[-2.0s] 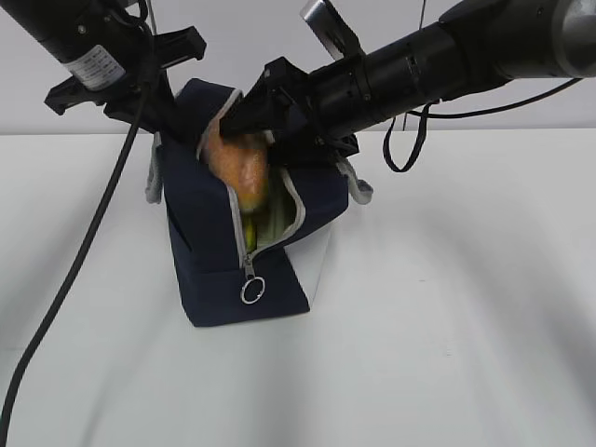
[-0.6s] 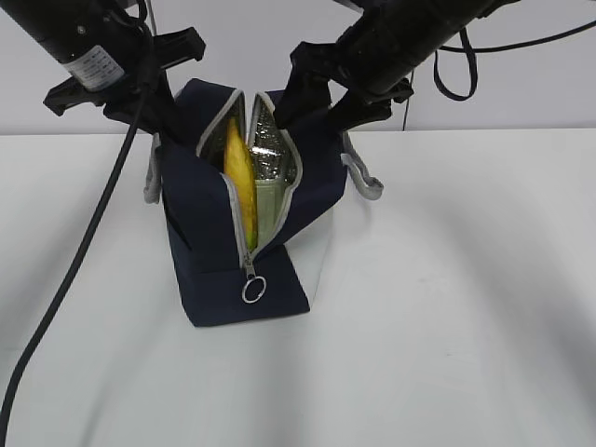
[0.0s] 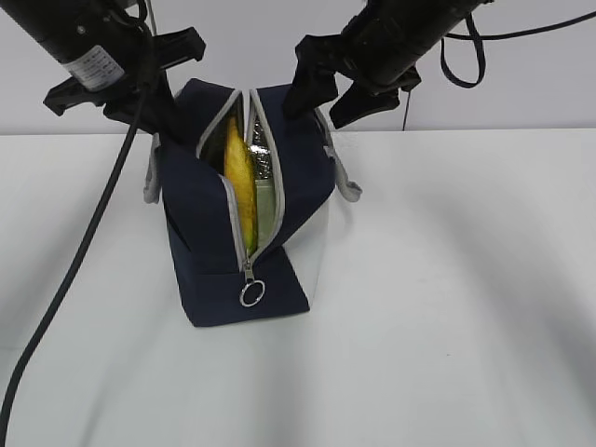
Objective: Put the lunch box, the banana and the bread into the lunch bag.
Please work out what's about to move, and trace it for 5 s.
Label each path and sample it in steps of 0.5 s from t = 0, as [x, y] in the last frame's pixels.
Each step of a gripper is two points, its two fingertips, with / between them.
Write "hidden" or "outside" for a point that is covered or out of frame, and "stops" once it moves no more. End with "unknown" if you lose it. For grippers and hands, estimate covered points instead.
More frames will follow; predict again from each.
navy lunch bag: [244, 202] [245, 199] [267, 187] [318, 169] [328, 183] [334, 197] stops
yellow banana: [240, 186] [243, 187] [268, 184] [321, 179] [326, 179] [333, 185] stops
robot's left gripper: [182, 138]/[182, 138] [182, 137]/[182, 137] [213, 128]/[213, 128] [259, 108]/[259, 108] [272, 115]/[272, 115] [265, 125]/[280, 121] [250, 115]/[292, 99] [238, 93]/[278, 79] [198, 114]/[240, 102] [159, 173]/[201, 167] [156, 185]/[198, 182]
robot's right gripper: [287, 116]/[327, 121] [296, 145]/[308, 147] [307, 123]/[307, 123] [352, 98]/[352, 98] [366, 105]/[367, 105] [355, 123]/[374, 123] [347, 99]/[391, 102] [376, 42]/[426, 47] [434, 126]/[486, 123] [456, 270]/[503, 254] [411, 324]/[441, 286]

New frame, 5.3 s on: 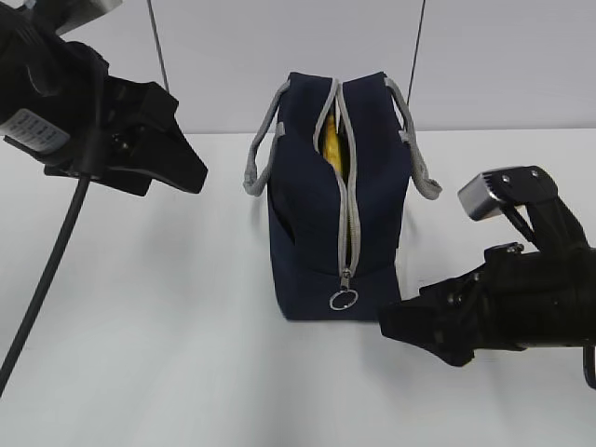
robot's left gripper: [156, 185]/[198, 181] [154, 184]/[194, 182] [151, 189]/[191, 188] [150, 190]/[190, 189] [150, 191]/[190, 190] [147, 197]/[186, 197] stops
robot's right gripper: [386, 330]/[419, 306] [375, 352]/[400, 316] [351, 375]/[367, 332] [340, 360]/[357, 320] [335, 345]/[352, 306] [332, 345]/[348, 305] [326, 341]/[338, 305] [333, 332]/[341, 309] [344, 320]/[345, 317] [353, 314]/[353, 314] [363, 314]/[363, 314]

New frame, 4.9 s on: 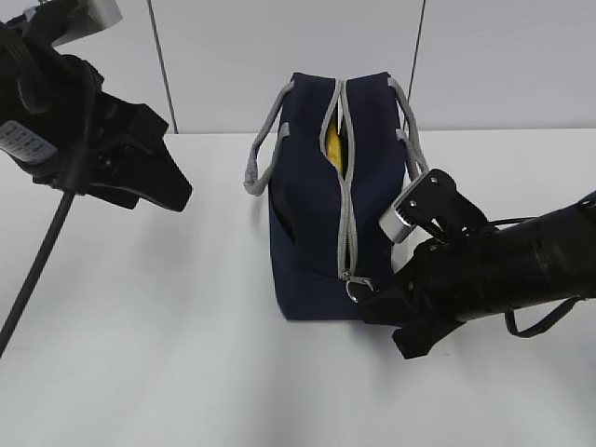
navy lunch bag: [337, 198] [336, 202] [339, 203] [339, 202] [338, 196] [336, 191] [334, 187] stops
robot's left gripper: [145, 198]/[183, 199] [143, 190]/[181, 190] [131, 169]/[169, 168] [128, 164]/[166, 163] [128, 163]/[166, 162] [129, 158]/[166, 160] [136, 139]/[171, 144] [201, 139]/[231, 144] [248, 145]/[275, 149] [277, 141]/[303, 145] [291, 154]/[308, 157]
robot's right gripper: [361, 312]/[361, 312] [378, 333]/[378, 333] [394, 345]/[394, 345] [388, 317]/[388, 317] [367, 259]/[367, 259] [357, 219]/[357, 219] [347, 155]/[347, 155] [353, 120]/[353, 120] [355, 91]/[355, 91] [355, 90]/[355, 90] [351, 96]/[351, 96]

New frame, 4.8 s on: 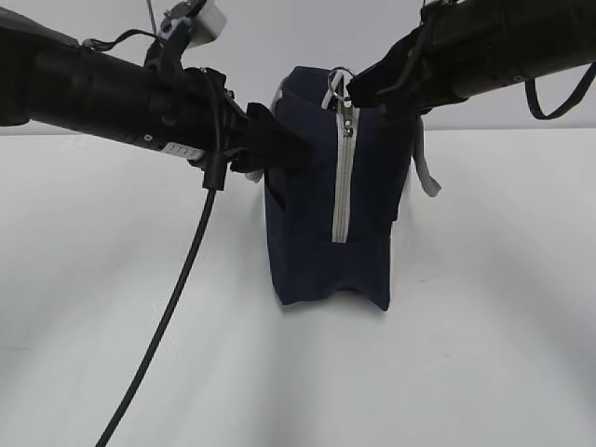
navy lunch bag: [334, 183] [336, 185] [338, 188] [339, 190] stops
robot's left gripper: [287, 152]/[310, 155] [302, 158]/[302, 158] [304, 164]/[304, 164] [305, 166]/[306, 166] [307, 170]/[307, 170] [304, 175]/[305, 175] stops
robot's right gripper: [353, 94]/[353, 94] [348, 94]/[348, 94] [335, 40]/[335, 40] [335, 75]/[336, 74] [361, 208]/[370, 194] [370, 236]/[382, 213] [364, 229]/[376, 200] [388, 202]/[400, 184] [374, 225]/[383, 203] [356, 224]/[367, 207] [353, 208]/[364, 191]

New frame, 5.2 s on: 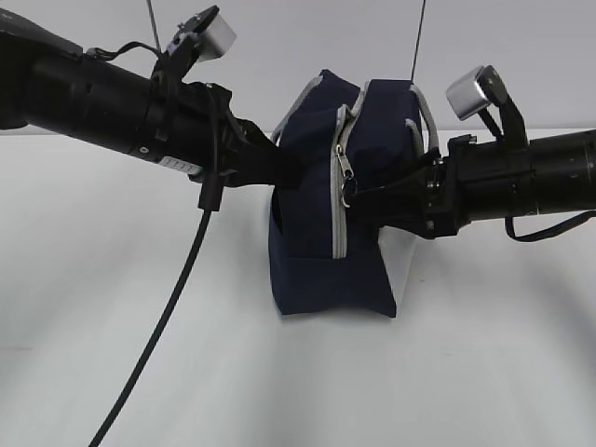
robot's right gripper: [352, 206]/[364, 189] [344, 209]/[355, 195] [340, 214]/[350, 200] [338, 207]/[346, 193] [337, 212]/[346, 196] [336, 211]/[347, 194] [338, 207]/[350, 189] [333, 232]/[343, 218] [330, 217]/[340, 201] [311, 219]/[322, 202] [311, 205]/[317, 194]

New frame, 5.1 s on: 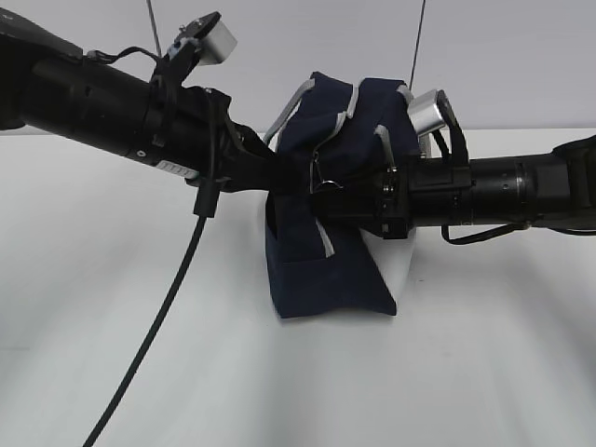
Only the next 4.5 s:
navy lunch bag: [340, 195] [340, 195] [341, 195] [340, 193] [338, 184] [335, 176] [333, 179] [335, 186] [336, 192] [335, 193]
robot's left gripper: [300, 182]/[301, 182] [301, 183]/[301, 183] [301, 183]/[301, 183] [301, 183]/[302, 184] [304, 185]/[310, 187] [301, 181]/[325, 191] [301, 180]/[323, 188] [291, 151]/[315, 159] [283, 127]/[311, 131] [292, 148]/[315, 148]
robot's right gripper: [311, 204]/[317, 194] [317, 208]/[319, 204] [329, 198]/[329, 197] [341, 181]/[341, 181] [351, 130]/[351, 130] [356, 79]/[356, 79] [357, 92]/[357, 92] [371, 117]/[371, 117] stops

